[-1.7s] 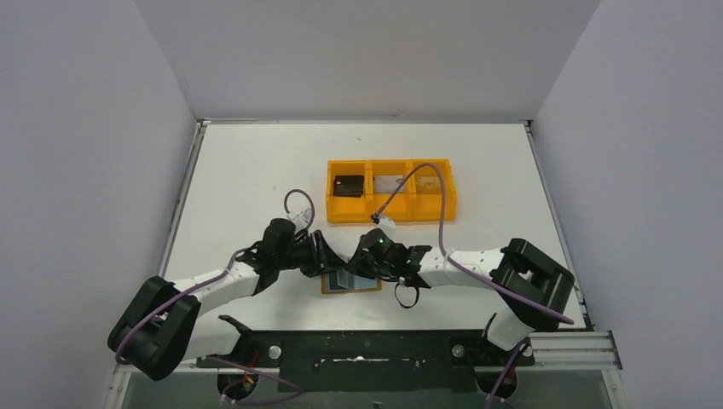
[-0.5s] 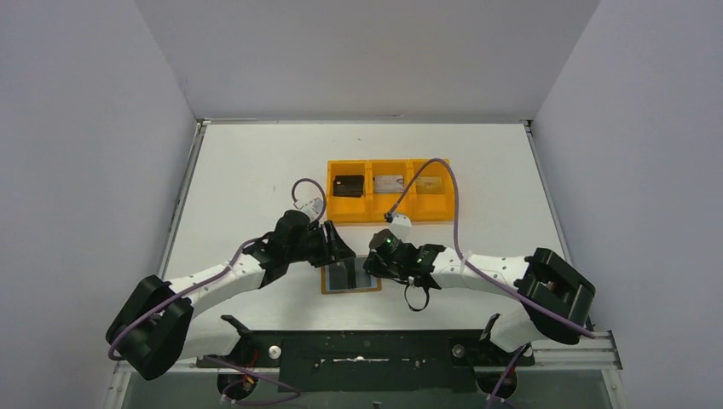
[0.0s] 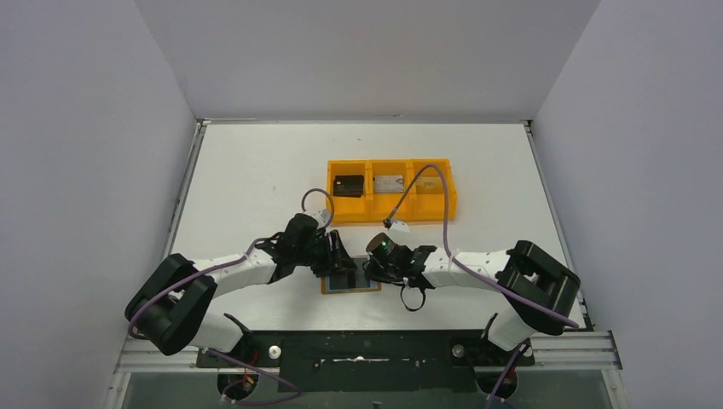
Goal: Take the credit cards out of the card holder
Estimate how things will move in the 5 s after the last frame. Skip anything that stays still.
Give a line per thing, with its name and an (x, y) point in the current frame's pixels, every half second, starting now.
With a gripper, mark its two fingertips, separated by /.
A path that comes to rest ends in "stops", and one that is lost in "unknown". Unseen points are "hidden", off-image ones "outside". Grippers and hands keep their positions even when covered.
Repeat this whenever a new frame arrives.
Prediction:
black credit card: (348, 273) (351, 273) (354, 272) (353, 271) (351, 271) (349, 271) (342, 266) (330, 253) (323, 247) (326, 247) (337, 245)
robot's left gripper: (346, 271)/(356, 268) (349, 274)/(357, 272) (351, 272)/(351, 272) (348, 271)/(348, 271) (347, 270)/(347, 270) (346, 270)/(346, 270) (336, 264)/(336, 264) (327, 252)/(327, 252) (319, 249)/(319, 249) (321, 249)/(321, 249) (336, 243)/(336, 243)
robot's right gripper: (366, 273)/(368, 274) (364, 274)/(365, 274) (365, 274)/(366, 274) (367, 273)/(367, 274) (368, 273)/(370, 273) (358, 271)/(361, 272) (362, 269)/(365, 270) (351, 263)/(356, 264) (352, 271)/(357, 272) (348, 251)/(365, 253) (362, 236)/(376, 238)

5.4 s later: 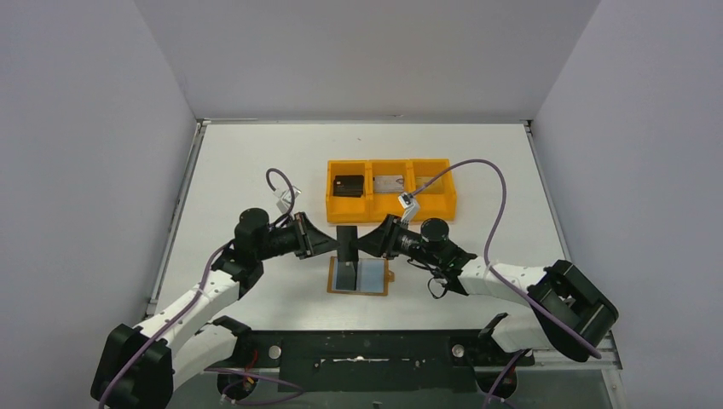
black credit card: (347, 243) (347, 245) (347, 245) (366, 219) hidden hidden hidden hidden hidden hidden (351, 186)
robot's left gripper: (341, 243)/(341, 243) (340, 245)/(340, 245) (331, 246)/(340, 244) (287, 221)/(310, 218) (254, 223)/(284, 219) stops
robot's right gripper: (352, 243)/(356, 243) (350, 242)/(350, 242) (351, 243)/(351, 243) (369, 222)/(369, 222) (361, 189)/(361, 189) (347, 181)/(347, 181) (347, 177)/(347, 177) (350, 180)/(350, 179) (351, 183)/(351, 177) (348, 184)/(351, 172) (347, 177)/(370, 162)

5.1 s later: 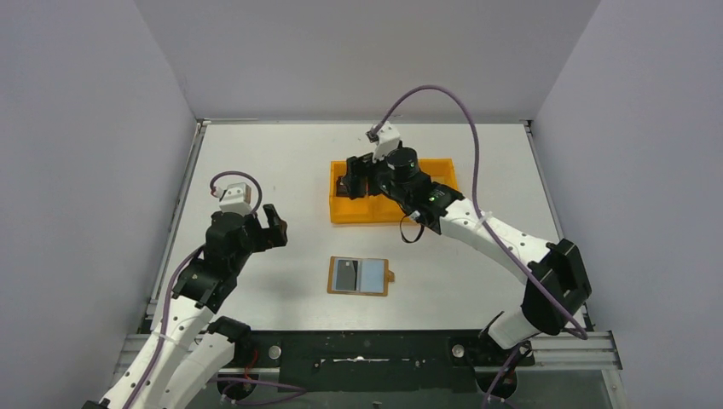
robot's left gripper: (253, 226)/(284, 222) (254, 229)/(285, 226) (261, 232)/(291, 230) (265, 232)/(293, 231) (297, 240)/(313, 238) (328, 255)/(335, 255) (336, 267)/(343, 267) (343, 277)/(346, 277) (332, 277)/(338, 277) stops
robot's right gripper: (343, 178)/(372, 167) (342, 227)/(364, 230) (344, 257)/(357, 258) (340, 266)/(352, 267) (340, 267)/(351, 269) (350, 272)/(361, 274) (352, 273)/(359, 275) (349, 270)/(356, 274) (350, 271)/(357, 274) (357, 273)/(358, 273) (355, 273)/(355, 273)

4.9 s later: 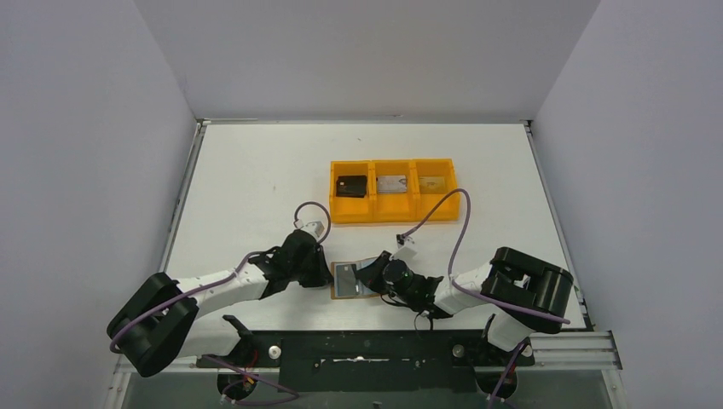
robot's left gripper: (334, 280)/(334, 280) (331, 281)/(331, 281) (319, 278)/(332, 278) (334, 272)/(346, 271) (339, 283)/(343, 282) (340, 282)/(340, 282) (340, 281)/(340, 281) (340, 281)/(340, 281) (338, 280)/(338, 280) (330, 266)/(344, 266) (338, 281)/(343, 281)
robot's right gripper: (356, 274)/(356, 274) (356, 271)/(356, 271) (353, 272)/(354, 272) (358, 275)/(361, 276) (358, 275)/(362, 276) (362, 275)/(363, 276) (361, 275)/(361, 275) (362, 272)/(362, 272) (373, 272)/(374, 272) (363, 272)/(366, 274) (358, 274)/(362, 276)

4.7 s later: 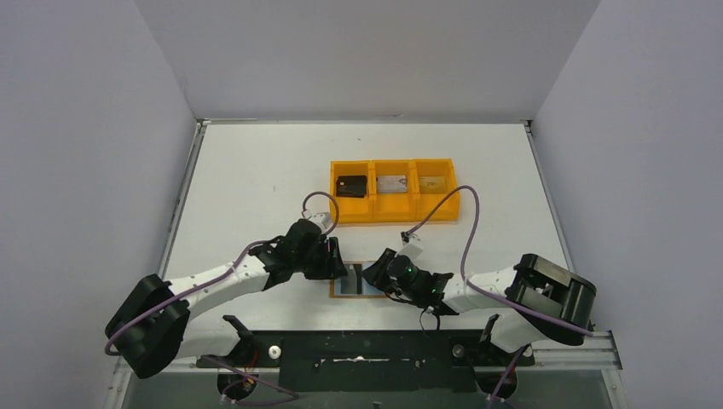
black credit card: (352, 279) (357, 279) (362, 279) (362, 279) (359, 280) (360, 281) (364, 281) (373, 276) (375, 273) (369, 275) (364, 275)
robot's left gripper: (335, 273)/(346, 273) (338, 281)/(340, 281) (339, 281)/(339, 281) (333, 273)/(343, 273) (348, 266)/(357, 266) (359, 279)/(361, 279) (354, 283)/(354, 283) (354, 283)/(354, 283) (332, 274)/(340, 273) (324, 272)/(337, 270) (331, 279)/(343, 277)
robot's right gripper: (363, 274)/(366, 275) (356, 274)/(359, 275) (367, 272)/(367, 272) (371, 274)/(371, 274) (364, 277)/(366, 278) (364, 277)/(365, 278) (368, 275)/(368, 276) (373, 275)/(373, 275) (387, 261)/(387, 261) (375, 263)/(375, 263) (369, 272)/(369, 272)

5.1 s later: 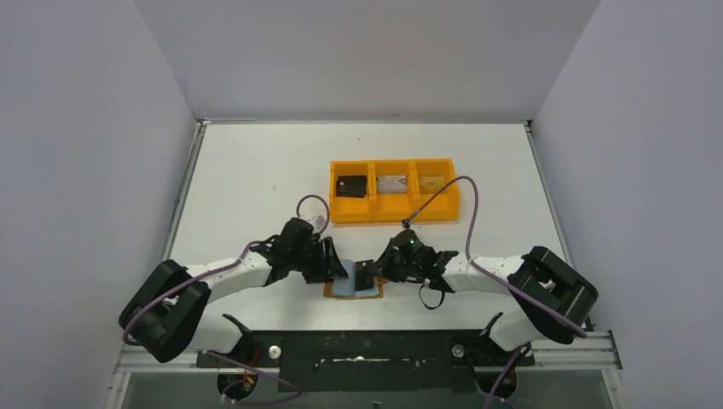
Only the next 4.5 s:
black credit card: (364, 275) (365, 271) (368, 261) (373, 249) hidden hidden hidden hidden hidden hidden
robot's left gripper: (337, 279)/(348, 277) (338, 273)/(342, 272) (314, 264)/(328, 260) (278, 247)/(303, 239) (243, 229)/(274, 222) stops
robot's right gripper: (369, 272)/(369, 272) (368, 270)/(368, 270) (374, 261)/(374, 261) (376, 237)/(376, 237) (361, 220)/(361, 220) (348, 190)/(348, 190) (347, 183)/(347, 183) (346, 183)/(346, 183) (348, 182)/(349, 179) (351, 189)/(351, 183)

